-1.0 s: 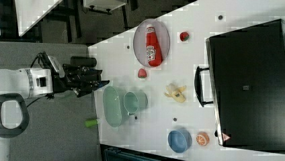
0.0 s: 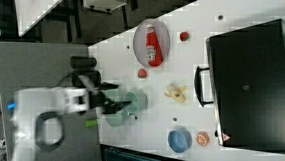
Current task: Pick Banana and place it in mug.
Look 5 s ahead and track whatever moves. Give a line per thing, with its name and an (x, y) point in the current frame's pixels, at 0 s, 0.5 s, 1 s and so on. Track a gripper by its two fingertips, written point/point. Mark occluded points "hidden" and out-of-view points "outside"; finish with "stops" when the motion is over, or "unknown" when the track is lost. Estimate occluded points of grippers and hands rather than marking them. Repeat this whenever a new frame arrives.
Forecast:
yellow peeled toy banana: (176, 93) (176, 93) (177, 93) (176, 92) (174, 90) (153, 92) (124, 95) (108, 105) (118, 106) (125, 107) (130, 105)
black two-finger gripper: (119, 86)/(132, 102) (145, 89)/(154, 99) (171, 92)/(176, 96) (178, 92)/(182, 94) (174, 91)/(177, 92) (152, 92)/(155, 93) (122, 95)/(125, 96) (107, 105)/(111, 106) (116, 107)/(119, 109) (120, 104)/(125, 108) (116, 93)/(124, 101)

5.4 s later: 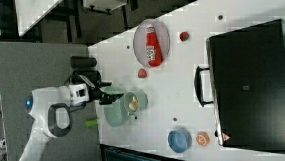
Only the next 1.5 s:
black two-finger gripper: (112, 84)/(123, 94) (106, 87)/(118, 101) (101, 89)/(112, 108) (96, 92)/(107, 113)

